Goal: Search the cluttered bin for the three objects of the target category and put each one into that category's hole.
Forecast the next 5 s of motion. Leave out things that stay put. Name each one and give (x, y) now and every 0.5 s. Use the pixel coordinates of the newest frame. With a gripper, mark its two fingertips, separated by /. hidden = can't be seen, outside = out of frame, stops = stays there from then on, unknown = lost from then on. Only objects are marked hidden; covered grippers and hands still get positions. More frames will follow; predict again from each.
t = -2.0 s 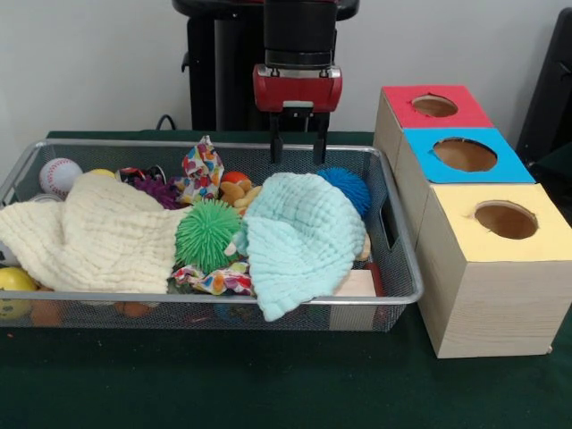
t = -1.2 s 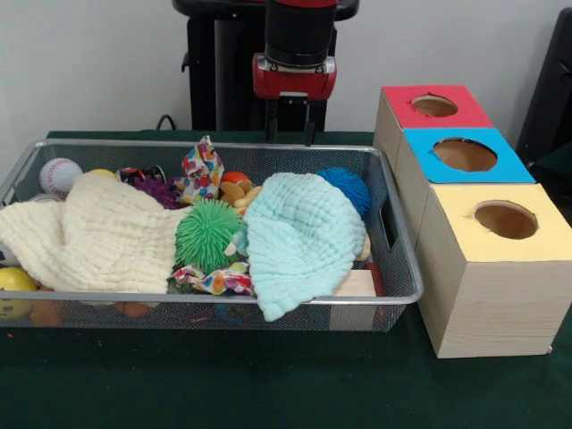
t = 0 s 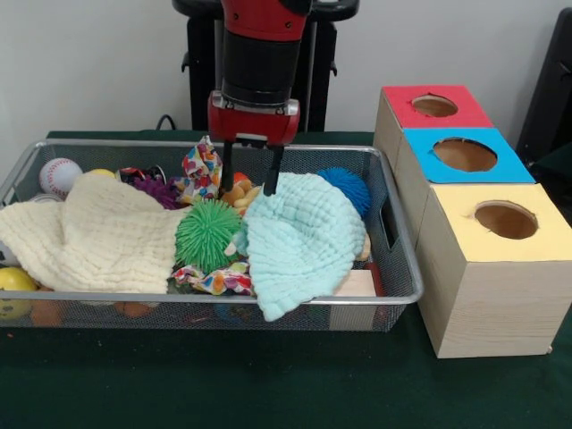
green spiky ball: (209, 235) (206, 238) (206, 241) (208, 241) (213, 242) (221, 239) (218, 225) (206, 185) (183, 159) (170, 148) (159, 143)
gripper: (261, 195)/(229, 192) (234, 223)/(200, 219) (232, 244)/(199, 241) (234, 245)/(201, 242) (235, 242)/(217, 241) (236, 238)/(236, 238) (226, 213)/(226, 213) (206, 162)/(206, 162) (182, 139)/(182, 139) (172, 127)/(172, 127) (165, 127)/(165, 127)

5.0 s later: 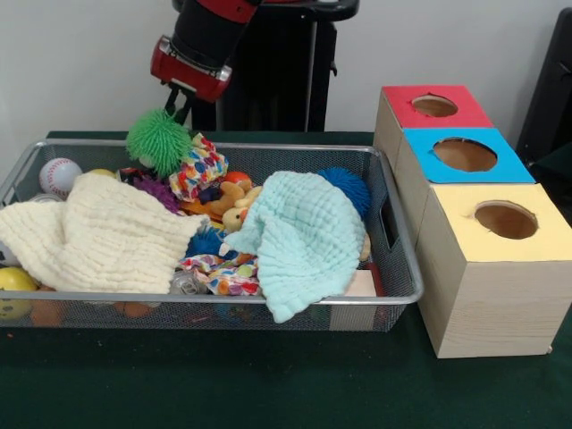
green spiky ball: (159, 143) (150, 148) (143, 150) (146, 149) (143, 149) (136, 149) (130, 149) stops
light blue cloth: (302, 240) (302, 240) (302, 240) (302, 240) (302, 240) (302, 240) (302, 240) (302, 240) (324, 237) (320, 236) (315, 231)
gripper: (165, 128)/(165, 128) (153, 146)/(128, 134) (146, 144)/(120, 131) (172, 133)/(145, 121) (215, 141)/(185, 133) (242, 173)/(211, 167) (265, 205)/(232, 201) (309, 224)/(277, 223) (336, 232)/(306, 229) (313, 240)/(299, 237) (293, 236)/(293, 236)

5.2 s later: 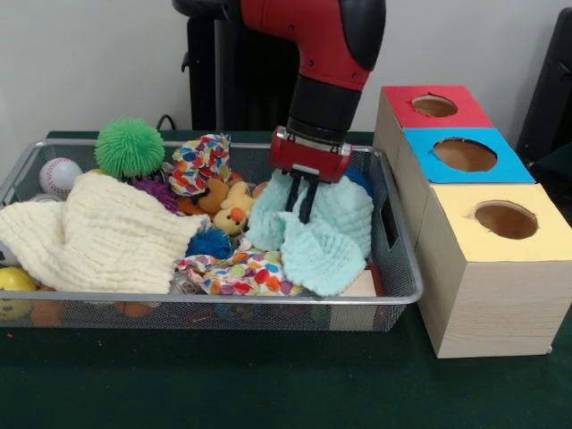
light blue cloth: (314, 229) (296, 193) (268, 171) (238, 161) (217, 156) (219, 173) stops
gripper: (291, 224)/(291, 224) (279, 154)/(279, 154) (229, 126)/(229, 126) (174, 123)/(174, 123) (156, 121)/(156, 121) (164, 152)/(136, 138) (178, 155)/(149, 141) (206, 138)/(174, 126) (243, 149)/(210, 140) (299, 183)/(266, 177) (337, 190)/(306, 184)

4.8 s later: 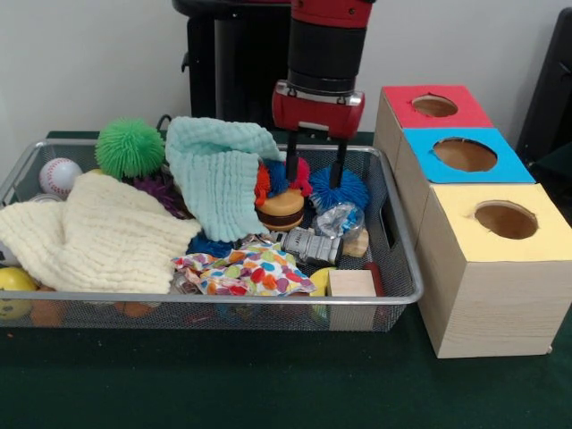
crumpled clear plastic bottle: (340, 221) (339, 221) (339, 221) (340, 221) (340, 221) (337, 222) (325, 213) (327, 180) (337, 150) (341, 144) (370, 135)
gripper: (323, 188)/(290, 182) (344, 194)/(313, 188) (348, 216)/(318, 209) (367, 226)/(337, 220) (363, 230)/(334, 223) (347, 234)/(333, 230) (327, 232)/(315, 228) (332, 174)/(332, 174) (347, 141)/(347, 141) (349, 133)/(349, 133) (380, 125)/(380, 125)

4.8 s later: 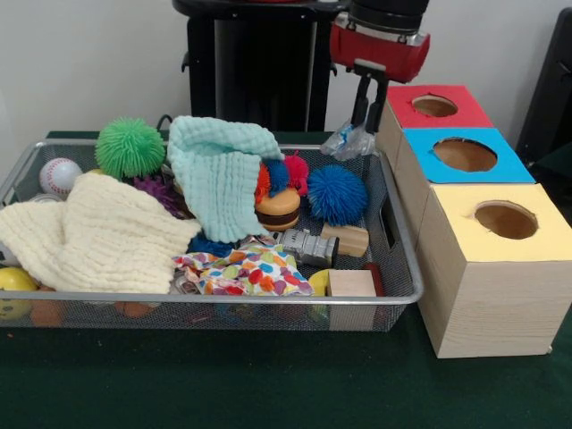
crumpled clear plastic bottle: (349, 141) (403, 127) (454, 103) (476, 109) (486, 121) (480, 138) (475, 147) hidden hidden hidden hidden
gripper: (360, 128)/(360, 128) (414, 115)/(414, 115) (473, 86)/(473, 86) (505, 85)/(505, 85) (497, 110)/(497, 110) (490, 131)/(490, 131) (490, 134)/(490, 134) (503, 138)/(469, 127) (482, 126)/(450, 113) (461, 120)/(429, 105) (374, 133)/(345, 116)

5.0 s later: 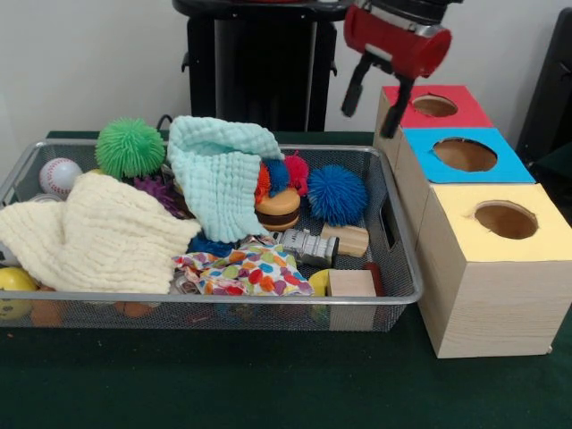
blue spiky ball: (337, 194) (337, 194) (337, 194) (337, 194) (337, 194) (337, 194) (337, 195) (337, 194) (334, 199) (332, 205) (332, 211)
gripper: (390, 129)/(361, 113) (322, 150)/(294, 134) (323, 161)/(297, 145) (332, 168)/(306, 152) (326, 176)/(301, 159) (324, 191)/(301, 175) (343, 192)/(320, 177) (345, 197)/(323, 183) (334, 211)/(316, 199) (324, 211)/(324, 211) (328, 209)/(328, 209)

